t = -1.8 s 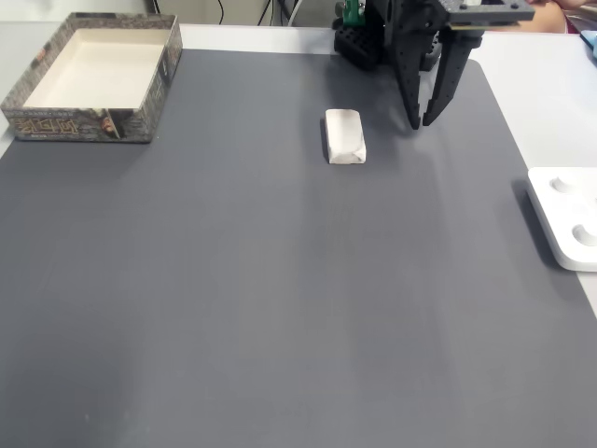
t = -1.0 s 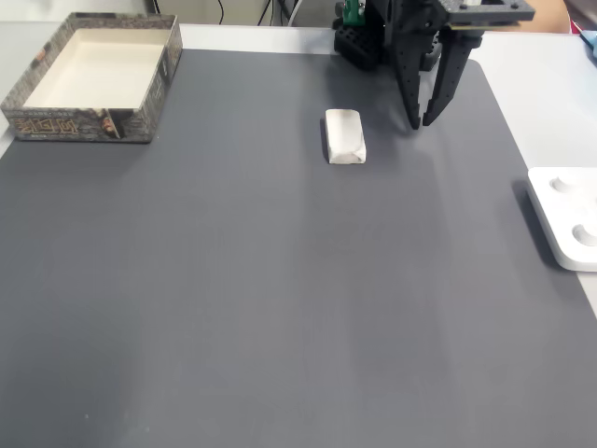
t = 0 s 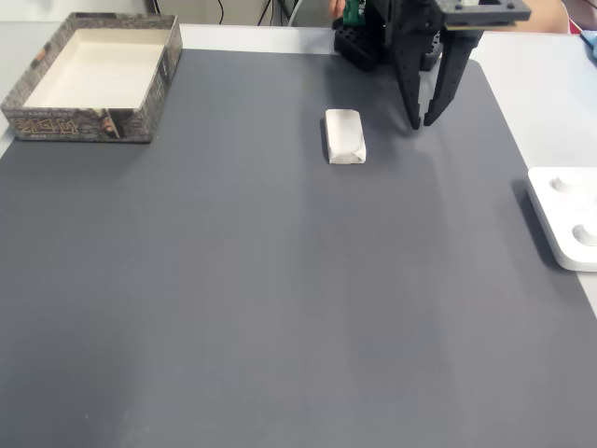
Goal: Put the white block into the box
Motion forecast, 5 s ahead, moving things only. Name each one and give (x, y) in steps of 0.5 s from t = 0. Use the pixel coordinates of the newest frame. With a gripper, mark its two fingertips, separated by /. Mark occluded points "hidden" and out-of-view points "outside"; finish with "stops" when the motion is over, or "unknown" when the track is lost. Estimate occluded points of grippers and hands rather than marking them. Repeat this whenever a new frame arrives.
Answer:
black robot gripper: (416, 128)/(427, 124) (385, 115)/(396, 112) (353, 102)/(364, 100) (340, 112)/(352, 109) (322, 115)/(375, 113) (317, 121)/(381, 118) (317, 129)/(382, 124) (317, 136)/(381, 129) (319, 139)/(376, 133) (322, 141)/(371, 136) (318, 134)/(361, 130)

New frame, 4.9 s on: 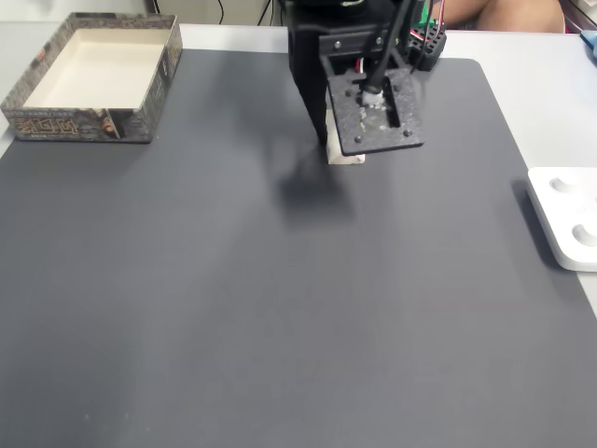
white block: (345, 137) (314, 93) (283, 48) (225, 18) (128, 8) (98, 38) (97, 52) (96, 66) (97, 77) (99, 82) (102, 85)
black robot gripper: (324, 144)/(367, 138) (294, 93)/(338, 96) (263, 42)/(308, 53) (205, 8)/(251, 25) (105, 0)/(149, 16) (79, 26)/(118, 46) (78, 43)/(118, 58) (77, 59)/(117, 71) (78, 72)/(119, 81) (80, 76)/(125, 83) (66, 61)/(126, 69)

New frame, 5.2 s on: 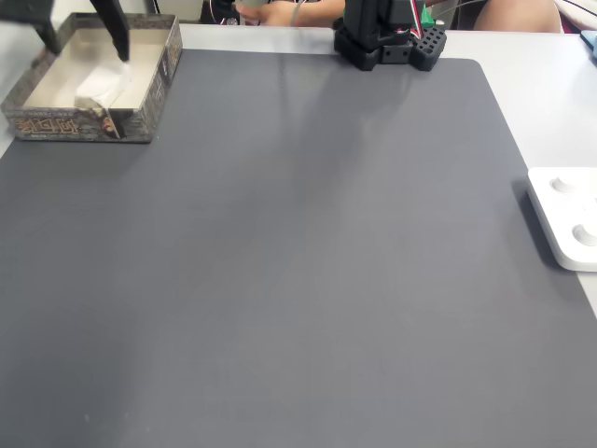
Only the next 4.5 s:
black robot gripper: (56, 51)/(125, 60) outside outside (419, 67)/(444, 61) (444, 86)/(457, 81) (436, 117)/(447, 112) (433, 124)/(444, 120) (425, 128)/(436, 125) (416, 128)/(427, 124) (415, 128)/(426, 124)

